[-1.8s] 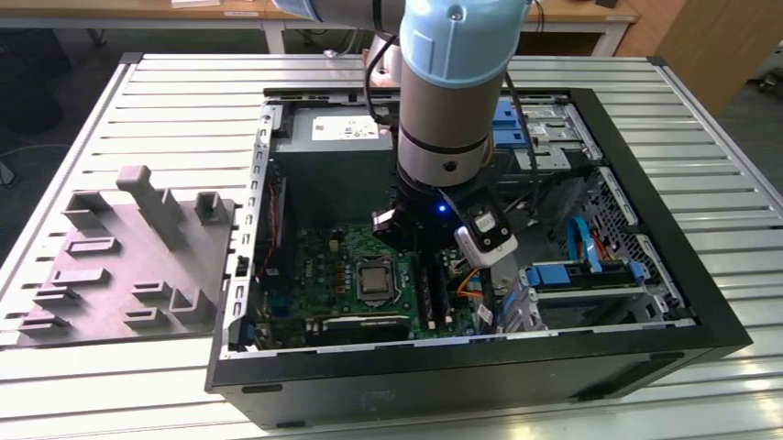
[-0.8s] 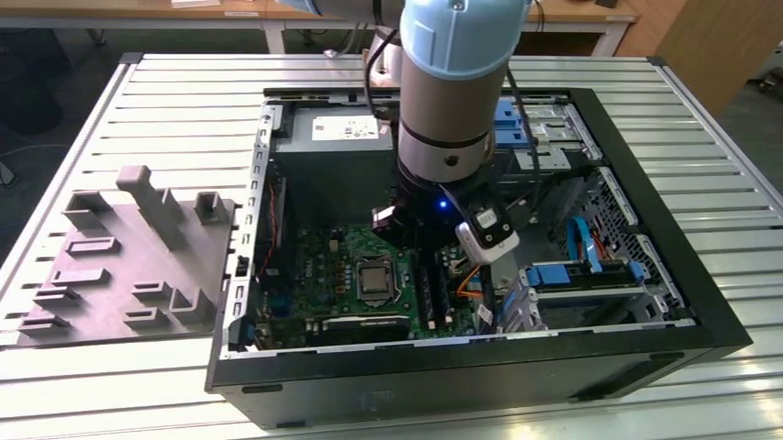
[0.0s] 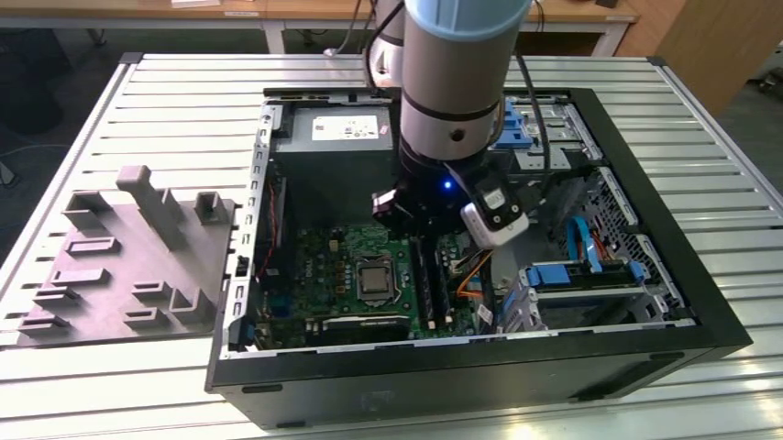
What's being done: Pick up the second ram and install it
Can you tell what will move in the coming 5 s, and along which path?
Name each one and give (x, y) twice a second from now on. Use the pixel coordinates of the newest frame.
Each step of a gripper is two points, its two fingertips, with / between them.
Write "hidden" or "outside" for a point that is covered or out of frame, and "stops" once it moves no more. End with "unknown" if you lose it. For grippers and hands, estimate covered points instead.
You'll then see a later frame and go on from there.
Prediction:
gripper: (434, 254)/(427, 255) (435, 252)/(428, 253) (434, 252)/(429, 252) (431, 252)/(431, 252) (431, 252)/(431, 252) (431, 252)/(431, 252) (431, 249)/(431, 249) (430, 245)/(430, 245) (429, 240)/(429, 240) stops

